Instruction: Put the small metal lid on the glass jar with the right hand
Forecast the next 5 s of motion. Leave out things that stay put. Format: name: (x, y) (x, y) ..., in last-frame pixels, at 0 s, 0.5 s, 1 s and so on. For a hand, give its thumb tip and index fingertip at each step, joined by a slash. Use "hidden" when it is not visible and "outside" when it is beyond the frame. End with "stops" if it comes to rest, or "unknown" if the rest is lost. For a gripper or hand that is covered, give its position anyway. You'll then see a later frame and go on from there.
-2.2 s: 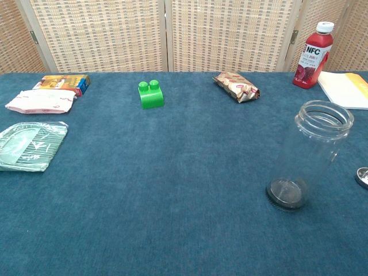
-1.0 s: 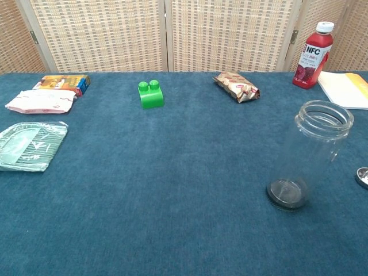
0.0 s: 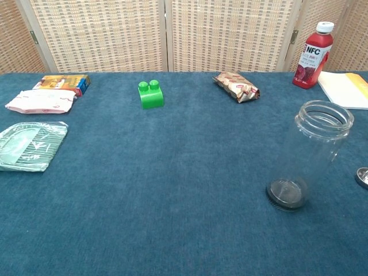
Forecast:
small metal lid: (366, 178) (366, 178) (367, 178) (367, 179) (367, 183) (367, 168) (367, 144) (364, 105) (344, 92) (329, 108) (324, 119)
right robot hand: outside (367, 167)/(367, 158) (367, 173)/(367, 165) (367, 176)/(367, 169) (367, 179)/(367, 172) (367, 164)/(367, 155) (367, 140)/(367, 128) (363, 101)/(366, 89) (336, 85)/(351, 74) (318, 99)/(330, 87) (328, 111)/(321, 100)

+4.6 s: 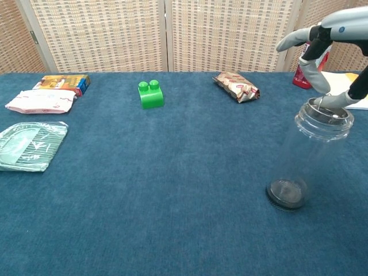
small metal lid: (327, 112) (324, 121) (324, 122) stops
right robot hand: (315, 102)/(326, 91) (331, 114)/(320, 102) (333, 99)/(301, 76) (361, 118)/(319, 91) (365, 134)/(330, 107) (367, 146)/(331, 118) (361, 151)/(319, 123) (358, 155)/(316, 126) (361, 153)/(319, 123) (364, 133)/(319, 104) outside

